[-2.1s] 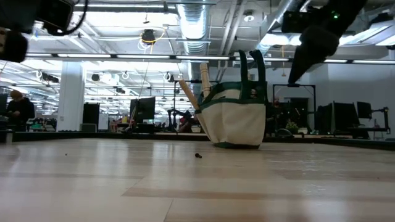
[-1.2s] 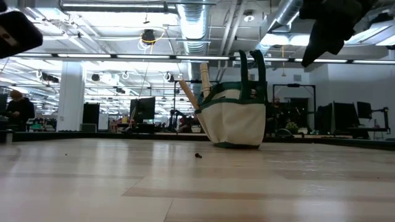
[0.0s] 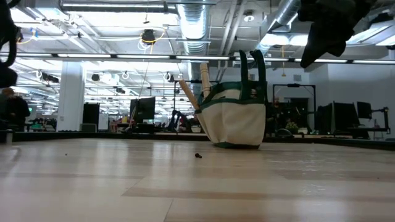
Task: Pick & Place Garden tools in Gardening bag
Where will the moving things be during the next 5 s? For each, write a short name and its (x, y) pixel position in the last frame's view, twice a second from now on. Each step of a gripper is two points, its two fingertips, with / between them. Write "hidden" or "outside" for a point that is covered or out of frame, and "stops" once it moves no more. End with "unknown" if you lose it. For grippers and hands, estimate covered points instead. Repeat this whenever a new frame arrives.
robot's left gripper: outside outside outside (7, 110)/(1, 107) outside outside outside outside outside outside outside
robot's right gripper: (301, 65)/(301, 66) (301, 65)/(301, 66) (301, 65)/(301, 66) (298, 68)/(298, 68) (265, 24)/(265, 24) outside outside outside outside outside outside

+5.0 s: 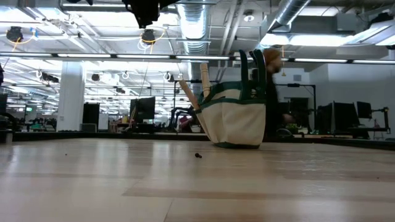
wooden-handled metal trowel: hidden hidden hidden hidden hidden hidden hidden hidden (266, 6) (266, 22) (266, 41)
robot's left gripper: outside outside outside outside outside outside outside outside outside (167, 48)/(167, 48) (177, 84)/(177, 84)
robot's right gripper: outside outside outside outside outside outside outside outside outside (266, 50)/(266, 52) (265, 64)/(266, 67)

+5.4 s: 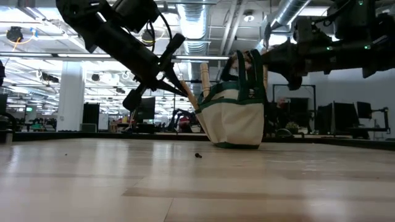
wooden-handled metal trowel: (266, 57) (245, 50) (257, 33) (267, 35) (248, 45) (229, 51) (230, 46) (239, 38) (242, 57) (234, 58) (223, 54)
beige and green gardening bag: (232, 111) (227, 110) (226, 110) (226, 110) (226, 110) (225, 112) (224, 112) (224, 112) (225, 112) (228, 112) (231, 112)
robot's left gripper: (187, 95)/(187, 95) (186, 95)/(186, 95) (186, 95)/(186, 95) (187, 94)/(187, 93) (189, 94)/(189, 94) (190, 95)/(190, 95) (187, 100)/(187, 99) (187, 115)/(187, 115) (208, 113)/(208, 113) (212, 111)/(212, 111) (214, 109)/(214, 109)
robot's right gripper: (255, 62)/(256, 65) (236, 55)/(236, 59) (244, 31)/(244, 34) (261, 40)/(260, 44) (241, 45)/(240, 49) (218, 57)/(219, 60) (219, 55)/(220, 57) (229, 49)/(229, 51) (231, 62)/(231, 64) (225, 66)/(226, 67) (212, 64)/(213, 66)

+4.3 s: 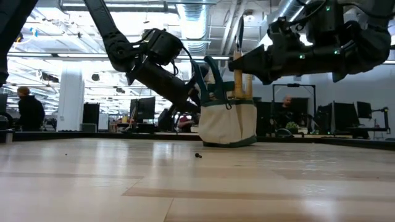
wooden-handled metal trowel: (239, 59) (228, 55) (221, 42) (238, 32) (265, 42) (266, 50) (258, 62) (256, 69) (255, 82) (253, 85) (252, 86)
robot's left gripper: (209, 112)/(209, 112) (213, 110)/(213, 110) (215, 107)/(215, 107) (216, 107)/(216, 107) (217, 105)/(217, 105) (218, 103)/(218, 103) (218, 103)/(218, 103) (218, 103)/(218, 103) (218, 103)/(218, 103) (219, 101)/(219, 101) (219, 87)/(219, 87)
robot's right gripper: (229, 65)/(229, 66) (216, 62)/(216, 64) (207, 54)/(208, 56) (225, 35)/(225, 38) (262, 50)/(263, 51) (255, 59)/(256, 60) (249, 63)/(250, 64) (246, 78)/(247, 79) (248, 92)/(249, 93) (247, 90)/(250, 91) (252, 62)/(255, 66)

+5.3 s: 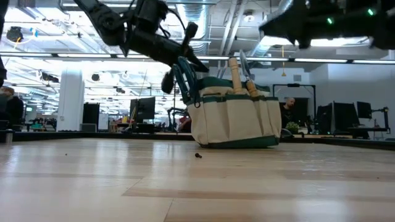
robot's left gripper: (211, 70)/(211, 70) (189, 48)/(190, 48) (182, 38)/(182, 38) (175, 8)/(175, 8) (135, 5)/(135, 5) outside outside (77, 7)/(77, 7) (79, 6)/(78, 6) stops
robot's right gripper: (259, 32)/(264, 37) (229, 29)/(231, 29) (233, 51)/(233, 51) outside outside (317, 28)/(316, 28) (308, 41)/(308, 41) (307, 43)/(307, 43) stops

